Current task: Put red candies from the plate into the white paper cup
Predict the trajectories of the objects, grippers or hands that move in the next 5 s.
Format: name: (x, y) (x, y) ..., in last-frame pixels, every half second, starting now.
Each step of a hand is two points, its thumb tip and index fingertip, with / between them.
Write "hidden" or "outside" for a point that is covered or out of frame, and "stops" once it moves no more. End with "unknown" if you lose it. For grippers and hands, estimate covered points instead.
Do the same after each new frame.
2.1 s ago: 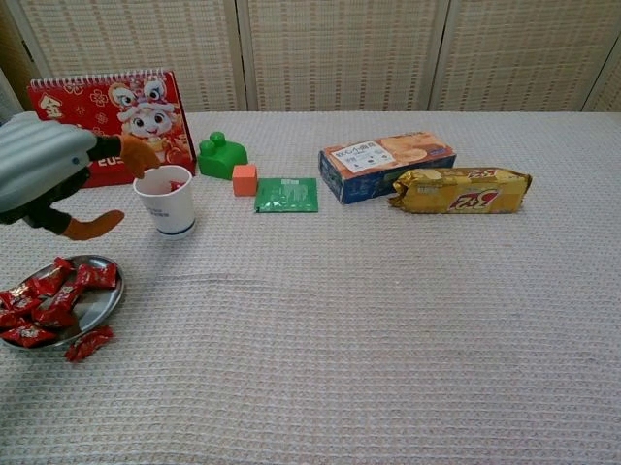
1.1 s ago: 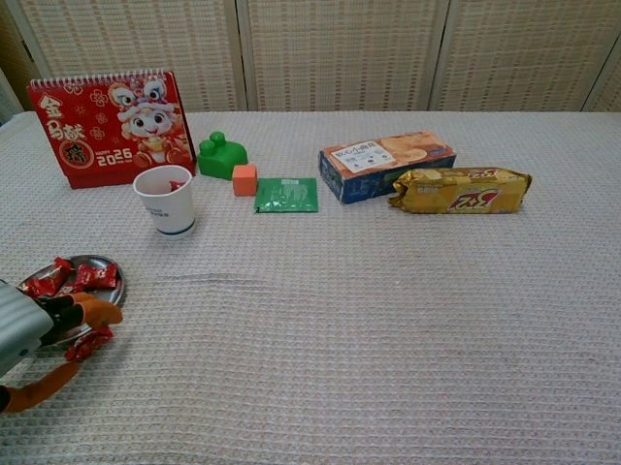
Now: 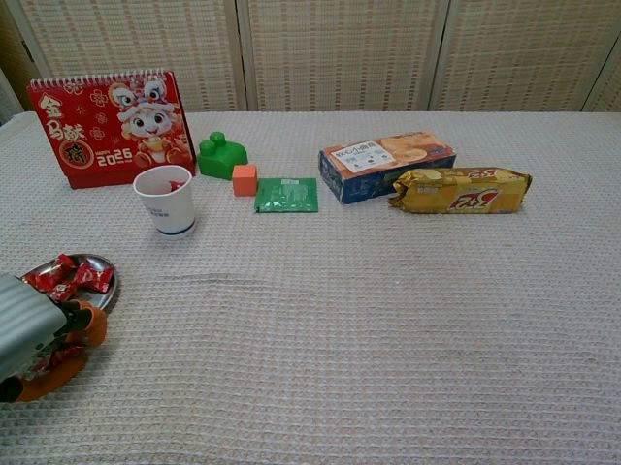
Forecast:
red wrapped candy: (68, 354) (64, 312) (159, 200) hidden hidden hidden hidden hidden hidden hidden hidden
red wrapped candy: (59, 295) (59, 295) (59, 295) (59, 295) (59, 295) (59, 295) (59, 295) (60, 294) (52, 302) (31, 316) (35, 307)
red wrapped candy: hidden (20, 332) (20, 332) (20, 332) (20, 332) (20, 332) (20, 332) (16, 321) (14, 316) (12, 322) (16, 325)
red wrapped candy: (54, 272) hidden (54, 272) (54, 272) (54, 272) (54, 272) (54, 272) (58, 272) (68, 268) (63, 266) (56, 268)
robot hand with orange fingertips: (84, 358)/(91, 345) (82, 320)/(95, 304) (175, 205)/(182, 192) (190, 174)/(197, 164) (181, 173)/(203, 140) (60, 271)/(92, 203) (38, 329)/(80, 257) (32, 332)/(82, 265) (36, 325)/(69, 294) (39, 327)/(54, 314) (49, 320)/(63, 304)

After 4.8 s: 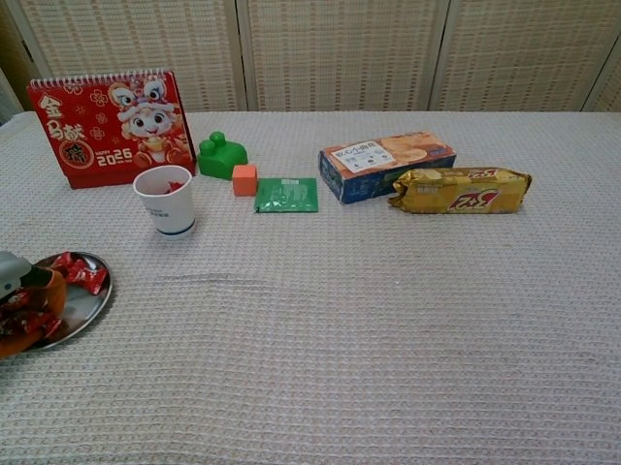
red wrapped candy: (31, 319) (41, 290) (68, 243) (123, 182) (157, 165) (171, 175) (176, 177) stops
red wrapped candy: (43, 325) (55, 295) (83, 247) (136, 187) (167, 170) (157, 183) (153, 186) stops
red wrapped candy: (12, 325) (22, 327) (28, 329) (28, 329) (28, 329) (28, 329) (28, 329) (31, 329) (35, 327) (39, 321) (36, 316)
red wrapped candy: (16, 301) (28, 303) (36, 304) (37, 304) (37, 304) (37, 304) (37, 304) (37, 304) (37, 304) (32, 305) (23, 302)
robot hand with orange fingertips: (44, 331)/(56, 316) (56, 303)/(72, 286) (83, 257)/(99, 240) (133, 198)/(146, 183) (167, 179)/(176, 166) (167, 176)/(188, 147) (148, 187)/(182, 143) (83, 260)/(129, 206) (23, 330)/(75, 275) (30, 328)/(61, 302) (32, 330)/(49, 310)

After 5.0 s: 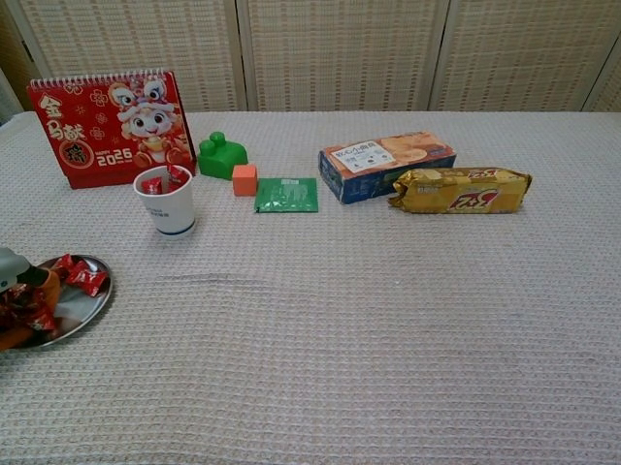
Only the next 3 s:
red wrapped candy: (36, 316) (56, 274) (116, 202) (160, 164) (165, 171) (163, 181) (163, 181)
red wrapped candy: (23, 302) (45, 263) (107, 192) (153, 155) (160, 165) (161, 175) (161, 175)
robot hand with orange fingertips: (32, 330)/(49, 310) (62, 289)/(72, 269) (126, 218)/(134, 196) (169, 179)/(177, 158) (174, 177)/(190, 148) (137, 195)/(166, 153) (84, 224)/(118, 174)

